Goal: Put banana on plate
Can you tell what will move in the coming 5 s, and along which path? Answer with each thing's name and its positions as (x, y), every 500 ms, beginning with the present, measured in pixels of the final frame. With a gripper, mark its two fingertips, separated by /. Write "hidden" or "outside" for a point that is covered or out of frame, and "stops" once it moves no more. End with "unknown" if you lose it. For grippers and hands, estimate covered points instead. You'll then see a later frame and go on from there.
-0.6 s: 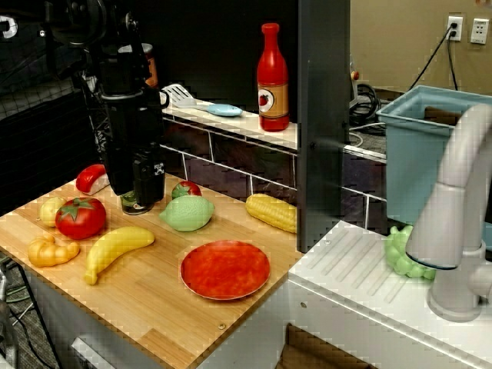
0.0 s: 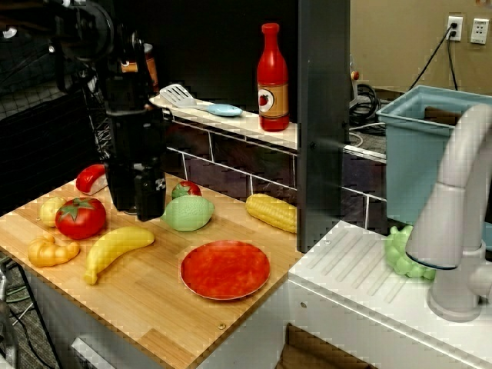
yellow toy banana: (115, 248) (117, 249) (118, 251) (119, 252) (118, 252) (116, 250) (114, 247) (112, 242) (113, 218) (127, 234) (159, 259)
black robot gripper: (123, 209)/(148, 219) (117, 218)/(142, 231) (111, 227)/(135, 243) (104, 236)/(129, 254) (100, 238)/(124, 258) (95, 236)/(119, 254) (95, 238)/(117, 254) (97, 237)/(115, 252) (97, 213)/(115, 226) (110, 228)/(128, 244) (141, 253)/(160, 270)

